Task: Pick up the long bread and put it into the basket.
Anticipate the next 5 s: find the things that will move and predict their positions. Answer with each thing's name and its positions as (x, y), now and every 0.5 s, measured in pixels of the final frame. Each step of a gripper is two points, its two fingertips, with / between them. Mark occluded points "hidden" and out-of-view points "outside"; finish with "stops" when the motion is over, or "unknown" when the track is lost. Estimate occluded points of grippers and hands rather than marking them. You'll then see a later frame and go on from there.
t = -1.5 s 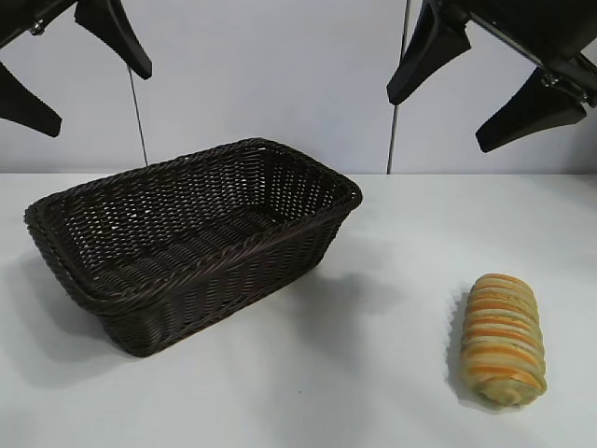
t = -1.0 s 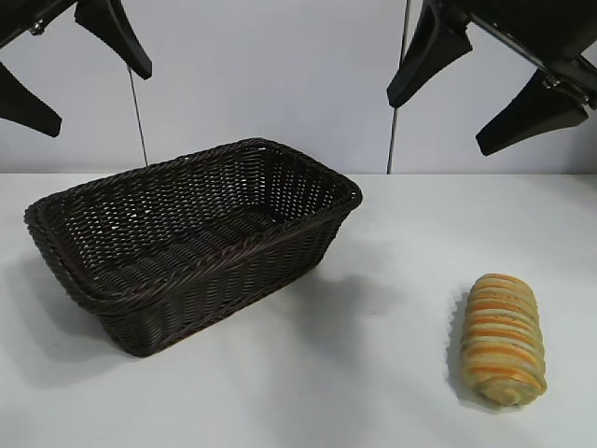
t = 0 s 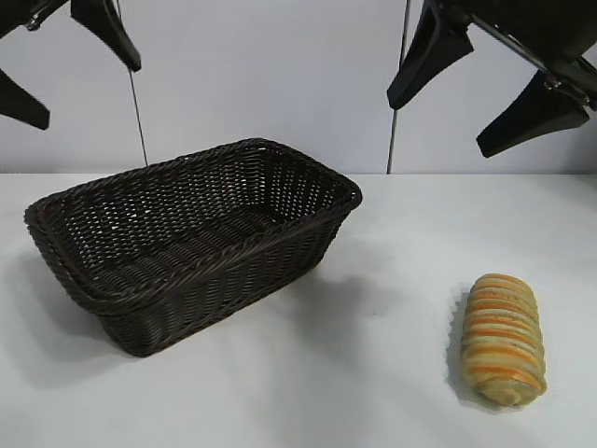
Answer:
dark wicker basket: (192, 243) (192, 243) (192, 243) (218, 244) (234, 191) (249, 211) (258, 241) stops
left gripper: (47, 123)/(137, 69) (42, 204)/(126, 158) (37, 285)/(115, 247) (67, 268)/(98, 263) (94, 195)/(117, 190) (119, 206)/(138, 202) (127, 228)/(163, 218) (75, 183)/(140, 164) (0, 98)/(34, 87) outside outside

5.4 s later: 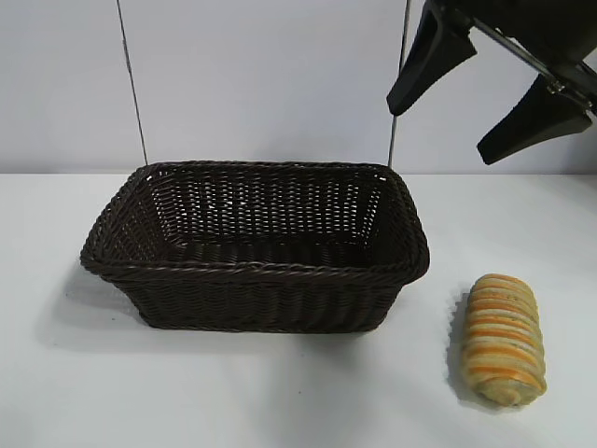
long striped bread: (503, 340) (503, 340) (503, 340) (503, 340) (503, 340) (503, 340) (503, 340) (501, 288) (497, 200) (413, 146) (305, 182)
right gripper: (392, 112)/(482, 159) (392, 113)/(482, 159) (410, 114)/(503, 151) (499, 122)/(591, 152) (526, 215)/(595, 243) (484, 248)/(584, 273) (480, 307)/(548, 324) (486, 269)/(528, 278) (484, 182)/(515, 184) (401, 139)/(429, 135) (303, 189)/(318, 182)

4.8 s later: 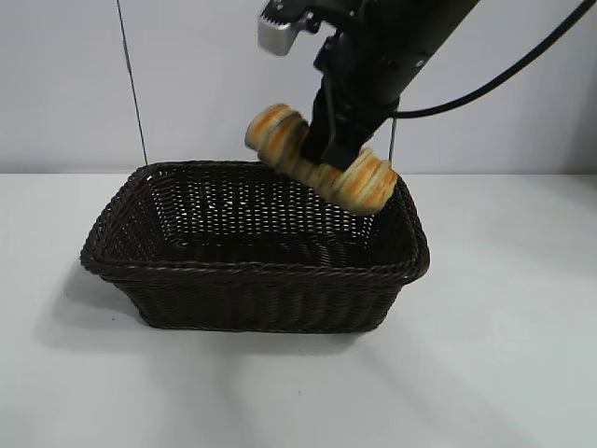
long striped bread: (321, 160) (274, 228) (261, 224) (248, 232) stops
right gripper: (315, 161)/(340, 161) (277, 245)/(274, 226) (252, 248)/(272, 230) (235, 155)/(253, 135) outside outside outside outside outside outside outside

